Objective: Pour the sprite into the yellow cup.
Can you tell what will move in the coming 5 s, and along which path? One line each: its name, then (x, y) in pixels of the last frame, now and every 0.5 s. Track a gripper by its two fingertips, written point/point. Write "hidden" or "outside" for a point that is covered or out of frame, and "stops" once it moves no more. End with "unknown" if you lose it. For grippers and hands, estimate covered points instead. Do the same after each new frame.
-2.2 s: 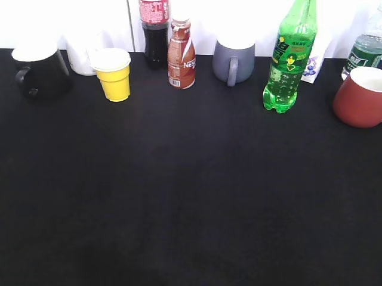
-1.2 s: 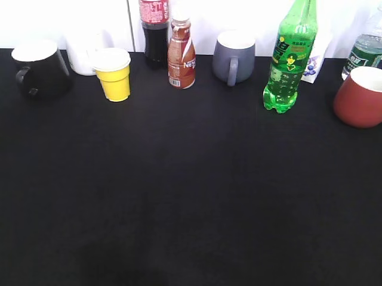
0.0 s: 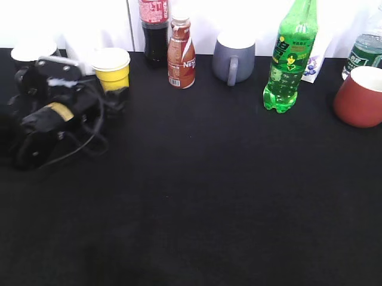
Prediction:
yellow cup: (113, 74) (113, 74) (111, 73) (108, 83) (106, 95) (104, 103) (104, 103) (114, 110) (129, 118) (146, 122) (145, 122)
green Sprite bottle: (291, 54) (291, 54) (291, 54) (291, 54) (291, 54) (291, 54) (292, 54) (275, 46) (249, 46) (220, 61) (219, 59)
robot's left gripper: (99, 87)/(126, 92) (108, 79)/(134, 83) (108, 75)/(133, 78) (113, 74)/(131, 79) (107, 102)/(125, 113) (111, 104)/(128, 116) (111, 104)/(128, 116) (114, 106)/(130, 118) (145, 118)/(159, 133) (155, 128)/(170, 144) (154, 123)/(169, 139)
robot's right gripper: outside outside outside outside outside (304, 68)/(342, 64) (273, 69)/(309, 71) (272, 68)/(295, 67) (217, 78)/(235, 60) (229, 71)/(239, 45) (233, 60)/(240, 33)

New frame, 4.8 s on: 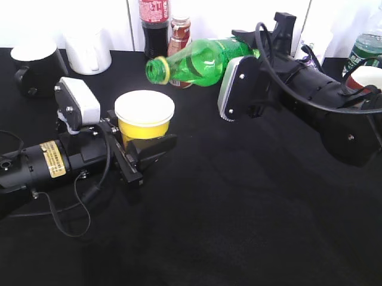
yellow cup: (144, 121) (145, 123) (136, 115) (114, 90) (92, 66) (109, 68) (113, 73) stops
green Sprite bottle: (218, 60) (220, 58) (227, 53) (240, 43) (253, 32) (254, 30) (257, 29) (302, 37) (284, 48) stops
robot's left gripper: (155, 124)/(169, 140) (154, 127)/(169, 142) (154, 128)/(169, 144) (155, 125)/(169, 140) (95, 72)/(115, 75) (115, 66)/(132, 69) (116, 74)/(139, 77) (60, 80)/(90, 86) (36, 60)/(68, 68) (34, 67)/(67, 74) outside/(10, 225)
robot's right gripper: (232, 61)/(240, 34) (237, 54)/(242, 28) (239, 53)/(244, 26) (232, 51)/(251, 28) (230, 42)/(253, 39) (230, 43)/(253, 38) (233, 42)/(256, 38) (283, 50)/(307, 49) (262, 62)/(288, 60) (268, 79)/(299, 76) (338, 152)/(380, 145)

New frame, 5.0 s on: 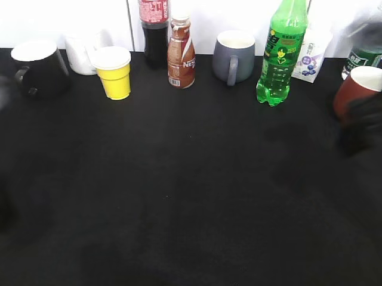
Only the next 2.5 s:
robot's right gripper: (347, 147)/outside outside outside outside outside outside

